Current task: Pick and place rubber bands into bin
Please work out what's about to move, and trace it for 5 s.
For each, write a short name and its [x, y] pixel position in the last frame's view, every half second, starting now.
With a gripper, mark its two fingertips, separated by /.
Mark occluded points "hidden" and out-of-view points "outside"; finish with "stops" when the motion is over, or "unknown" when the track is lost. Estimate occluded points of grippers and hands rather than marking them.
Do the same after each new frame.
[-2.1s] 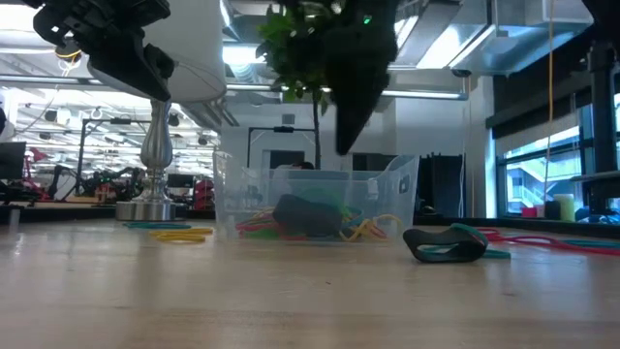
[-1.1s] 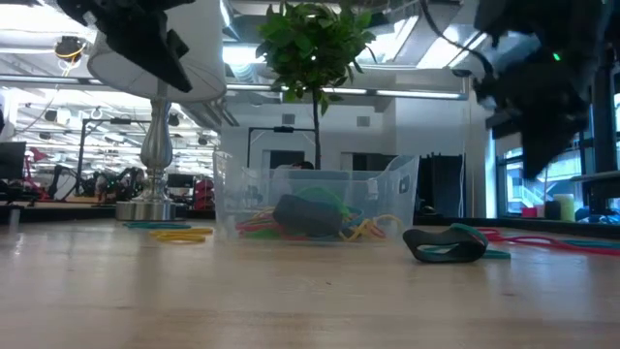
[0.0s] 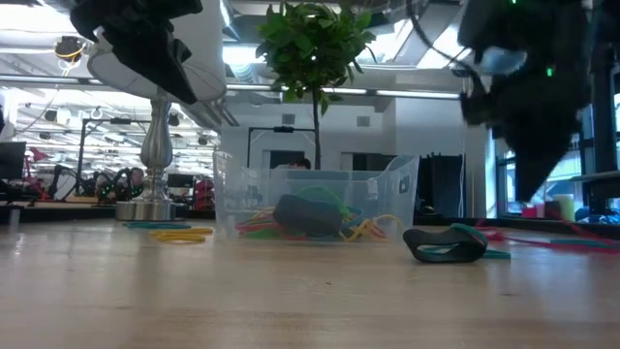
pink rubber band: [570, 227] [504, 121] [492, 116] [579, 193] [608, 217] hidden hidden hidden hidden hidden hidden
pink rubber band: [504, 233] [468, 186] [465, 190] [502, 224] [512, 234] stops
pink rubber band: [486, 234] [469, 202] [460, 211] [484, 229] [488, 235] stops
robot's right gripper: [525, 218]/[525, 218] [487, 97]/[487, 97] [483, 70]/[483, 70] [554, 178]/[554, 178] [585, 199]/[587, 197] [534, 199]/[539, 196] [505, 202]/[504, 201] [522, 238]/[518, 235] [492, 234]/[490, 231] [500, 251]/[496, 246] [516, 246]/[516, 246]

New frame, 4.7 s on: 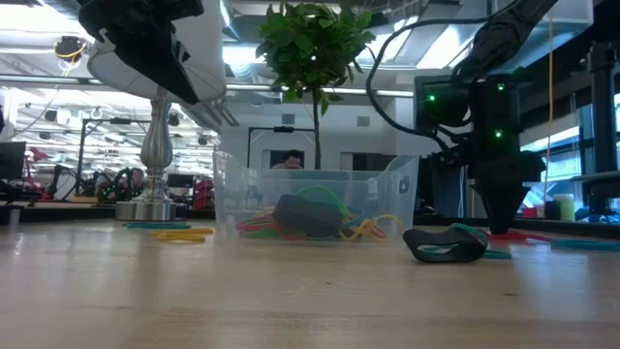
pink rubber band: [513, 237] [514, 234] [492, 186] [438, 118] [400, 107] [373, 138] [347, 169] [335, 194] [343, 207] stops
robot's left gripper: [196, 103]/[196, 103] [195, 103]/[195, 103] [195, 103]/[195, 103] [195, 103]/[195, 103] [195, 103]/[195, 103] [195, 103]/[195, 103] [195, 103]/[195, 103] [197, 103]/[196, 103] [198, 114]/[196, 115] [174, 177]/[168, 179] [150, 232]/[146, 234]
robot's right gripper: [506, 250]/[503, 246] [514, 237]/[514, 237] [481, 156]/[481, 156] [465, 92]/[465, 92] [408, 66]/[408, 66] [325, 90]/[325, 90] [319, 197]/[319, 197] [323, 138]/[336, 148] [383, 108]/[394, 119] [496, 137]/[505, 146] [534, 164]/[540, 173]

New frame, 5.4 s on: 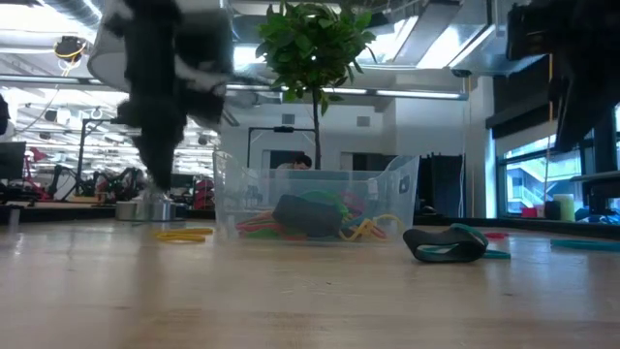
teal rubber band: [161, 206] [267, 109] [300, 156] [295, 197] [294, 205] stops
teal rubber band: [588, 244] [588, 244] [588, 244] [588, 244] [588, 244] [588, 244] [588, 244] [588, 244] [490, 187] [327, 92] [292, 176]
robot's left gripper: [162, 198]/[162, 198] [257, 75]/[257, 75] [315, 125]/[315, 125] [295, 178]/[297, 179] [300, 123]/[302, 120] [292, 101]/[289, 98] [259, 101]/[257, 99] [174, 100]/[173, 100] [143, 95]/[143, 95] [131, 99]/[131, 99] [126, 95]/[125, 95]
robot's right gripper: [570, 157]/[565, 163] [580, 177]/[576, 186] [580, 188]/[576, 196] [571, 174]/[567, 185] [570, 172]/[565, 183] [524, 159]/[525, 160] [587, 223]/[591, 216] [599, 266]/[610, 261] [520, 194]/[521, 194] [353, 79]/[353, 80] [285, 182]/[285, 182]

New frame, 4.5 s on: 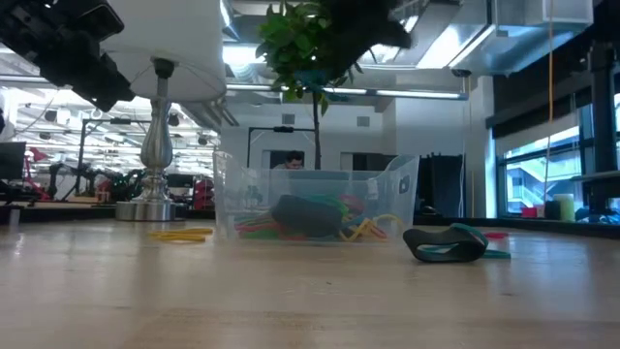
teal rubber band: [316, 85] [290, 183] [292, 203] stops
pink rubber band: hidden hidden hidden hidden hidden hidden hidden hidden [152, 73] [279, 55] [274, 167]
robot's left gripper: [131, 98]/[131, 98] [125, 95]/[125, 95] [125, 95]/[125, 95] [122, 88]/[122, 88] [137, 46]/[137, 46] outside outside outside [11, 27]/[11, 26] [272, 1]/[272, 1] [281, 127]/[281, 127]
robot's right gripper: [342, 81]/[342, 81] [285, 187]/[286, 187] [284, 163]/[302, 165] [324, 106]/[331, 109] [455, 81]/[458, 85] [584, 178]/[583, 180] outside/[618, 227] outside outside [617, 213]/[613, 216] [591, 190]/[589, 196]

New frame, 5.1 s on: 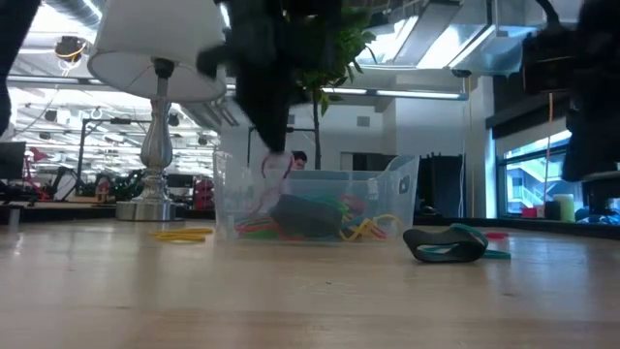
pink rubber band: [271, 184] [265, 202] [263, 215] stops
teal rubber band: [467, 243] [467, 243] [467, 243] [467, 243] [467, 243] [467, 243] [467, 220] [467, 192] [411, 142] [337, 128] [347, 195]
robot's left gripper: [279, 146]/[279, 146] [279, 176]/[270, 175] [274, 95]/[270, 91] [217, 114]/[217, 114] [197, 113]/[196, 113] [196, 114]/[196, 113] [196, 114]/[196, 114] [196, 114]/[196, 113] [205, 109]/[205, 108] stops
robot's right gripper: [578, 185]/[576, 191] [544, 160]/[544, 164] [520, 138]/[520, 139] [491, 192]/[491, 193] [498, 219]/[497, 219] [492, 249]/[487, 247] [494, 286]/[493, 284] [488, 170]/[488, 171] [399, 36]/[399, 36] [339, 82]/[339, 82] [346, 176]/[347, 176]

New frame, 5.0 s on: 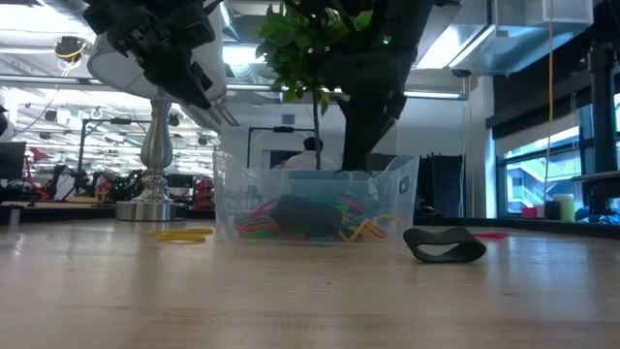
teal rubber band: [347, 195] [345, 209] stops
yellow rubber band: [182, 235] [182, 235] [182, 235] [182, 235] [178, 228] [187, 214] [224, 200] [260, 186] [274, 200] [273, 213] [273, 213]
robot's left gripper: [207, 107]/[207, 107] [214, 103]/[214, 102] [220, 118]/[218, 112] [201, 176]/[200, 177] [180, 246]/[182, 248] [158, 155]/[158, 155] [259, 39]/[259, 39] [281, 118]/[281, 118] [277, 162]/[278, 165] [280, 98]/[280, 97] [226, 82]/[225, 82]
robot's right gripper: [346, 176]/[347, 176] [367, 139]/[370, 140] [478, 140]/[481, 145] [528, 164]/[524, 168] [536, 162]/[527, 164] [539, 158]/[529, 160] [540, 158]/[528, 159] [538, 157]/[527, 159] [537, 156]/[527, 158] [522, 133]/[512, 140] [470, 118]/[469, 118]

